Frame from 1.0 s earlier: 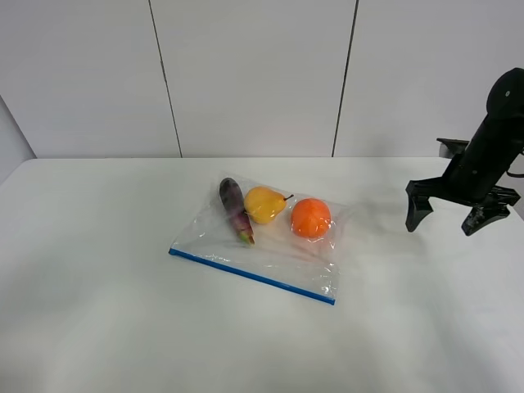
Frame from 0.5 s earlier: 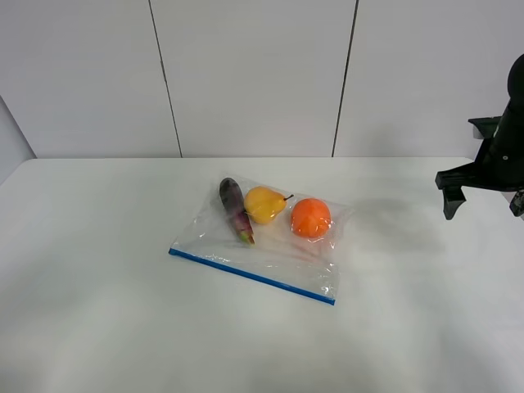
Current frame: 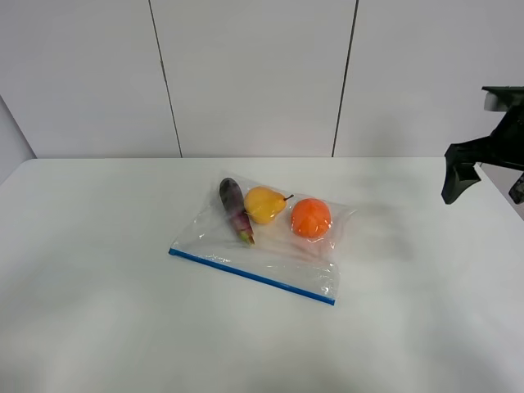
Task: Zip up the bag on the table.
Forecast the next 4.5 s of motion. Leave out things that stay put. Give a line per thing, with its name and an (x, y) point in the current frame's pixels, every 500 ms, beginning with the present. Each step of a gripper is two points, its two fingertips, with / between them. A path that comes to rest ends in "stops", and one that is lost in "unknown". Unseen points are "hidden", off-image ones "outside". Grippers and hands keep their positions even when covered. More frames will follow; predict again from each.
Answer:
black robot gripper: (448, 204)/(517, 203) (487, 153)/(521, 152) (520, 110)/(522, 110) outside outside outside outside outside outside outside

